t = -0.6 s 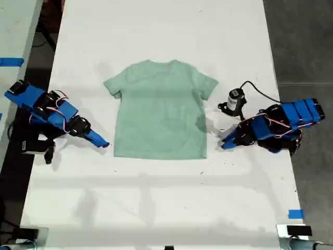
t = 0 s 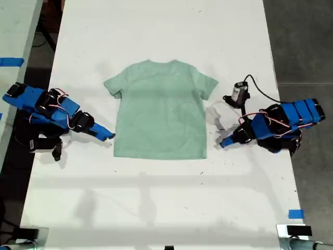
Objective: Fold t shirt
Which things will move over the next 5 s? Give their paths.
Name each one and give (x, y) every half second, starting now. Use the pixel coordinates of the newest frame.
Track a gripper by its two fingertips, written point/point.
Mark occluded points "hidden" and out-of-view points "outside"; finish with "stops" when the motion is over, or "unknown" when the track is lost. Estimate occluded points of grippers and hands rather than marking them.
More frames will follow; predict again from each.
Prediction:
robot's right gripper: (226, 142)/(224, 143) (220, 140)/(219, 140) (227, 105)/(214, 102) (223, 85)/(209, 80) (218, 92)/(205, 87) (215, 91)/(214, 90) (205, 75)/(204, 75) (181, 88)/(180, 88) (182, 89)/(167, 89) (224, 89)/(211, 83) (229, 125)/(222, 120)

